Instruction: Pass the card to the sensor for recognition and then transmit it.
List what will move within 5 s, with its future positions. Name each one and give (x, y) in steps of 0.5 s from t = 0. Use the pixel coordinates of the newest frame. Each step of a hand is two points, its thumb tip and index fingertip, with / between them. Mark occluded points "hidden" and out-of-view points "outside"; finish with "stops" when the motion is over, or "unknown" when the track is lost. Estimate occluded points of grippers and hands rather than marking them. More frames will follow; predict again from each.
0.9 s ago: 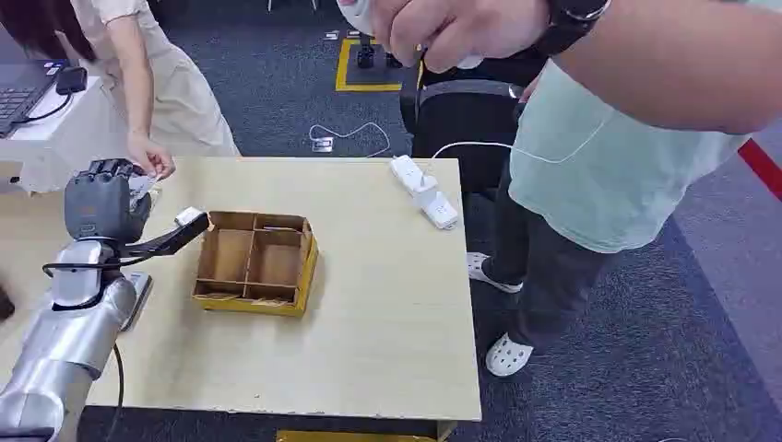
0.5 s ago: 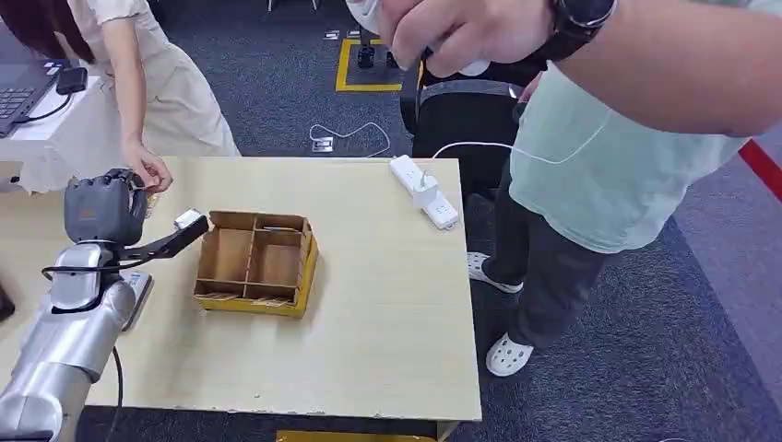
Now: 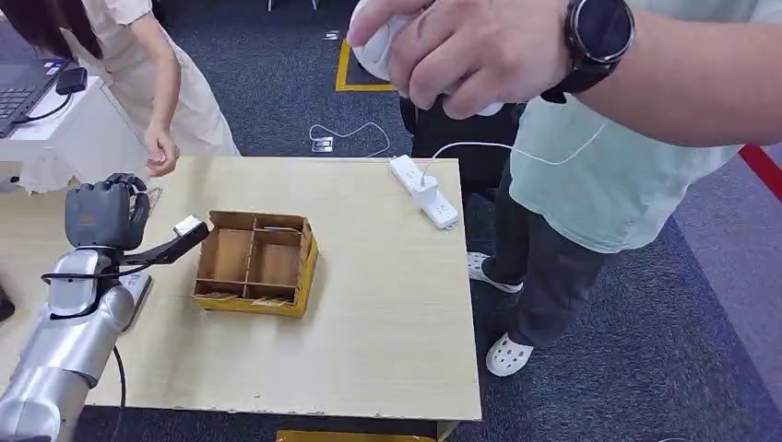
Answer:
white card: (144, 193) hidden hidden (121, 287) hidden hidden hidden (99, 139) (81, 104) (58, 76) (56, 84)
white handheld controller: (415, 60) (463, 208) (479, 254) (455, 200) (412, 122) (369, 40) (372, 12) (401, 9) hidden hidden (607, 7)
left robot hand: (143, 194)/(137, 182) (123, 238)/(120, 225) (122, 289)/(119, 278) (127, 302)/(124, 291) (121, 265)/(116, 255) (107, 205)/(100, 195) (96, 184)/(85, 169) (109, 176)/(87, 148) (120, 210)/(115, 159) (113, 255)/(131, 175) (130, 288)/(163, 207)
human hand (person in white dress) on the left: (160, 160)/(149, 170) (160, 130)/(163, 136) (164, 133)/(166, 140) (165, 134)/(168, 141) (161, 119)/(162, 127) (140, 106)/(139, 117) (83, 139)/(79, 154) (94, 129)/(91, 143) (86, 92)/(84, 102) (60, 62)/(73, 71) (92, 66)/(108, 82)
human hand (wearing watch) on the right: (385, 18)/(352, 40) (449, 174)/(422, 220) (470, 231)/(446, 271) (444, 171)/(417, 210) (392, 85)/(362, 116) (338, 2)/(307, 22) (348, 1)/(325, 19) (379, 1)/(359, 20) outside outside (575, 2)/(557, 10)

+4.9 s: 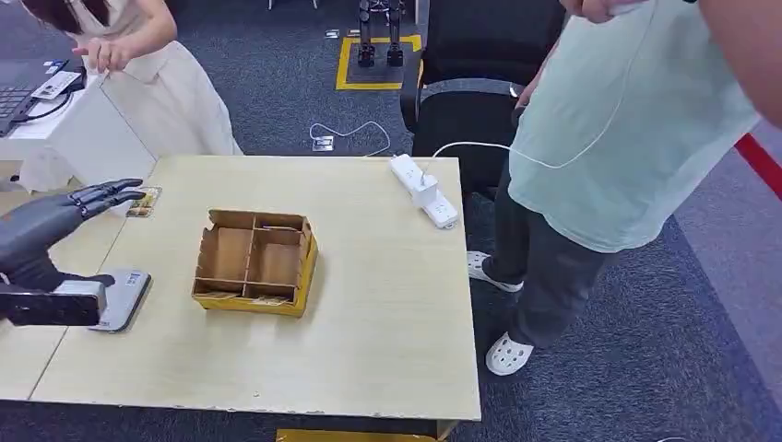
yellow patterned card: (217, 295) (217, 295) (217, 295) (217, 295) (217, 295) (218, 296) (222, 295) (223, 277) hidden hidden (182, 143)
white handheld controller: (617, 2) (568, 24) (551, 32) (532, 52) (518, 69) (521, 69) (535, 39) (571, 4) hidden hidden hidden
left robot hand: (114, 280)/(145, 194) (198, 322)/(232, 256) (232, 337)/(259, 280) (227, 327)/(248, 266) (220, 318)/(235, 258) (210, 309)/(218, 269) (211, 298)/(214, 281) (212, 282)/(212, 267) (166, 207)/(164, 193) (142, 159)/(139, 147) (165, 158)/(159, 137)
human hand (person in white dress) on the left: (73, 50)/(93, 68) (165, 128)/(170, 137) (182, 126)/(188, 134) (186, 124)/(192, 132) (185, 123)/(192, 132) (178, 126)/(184, 134) (180, 125)/(183, 134) (177, 112)/(175, 122) (173, 102)/(177, 120) (146, 111)/(161, 145) (151, 125)/(164, 146)
human hand (wearing watch) on the right: (584, 1)/(567, 5) (540, 5)/(519, 28) (524, 6)/(499, 33) (511, 27)/(484, 60) (503, 44)/(476, 84) (506, 44)/(484, 86) (519, 15)/(497, 52) (541, 1)/(528, 13) outside outside outside

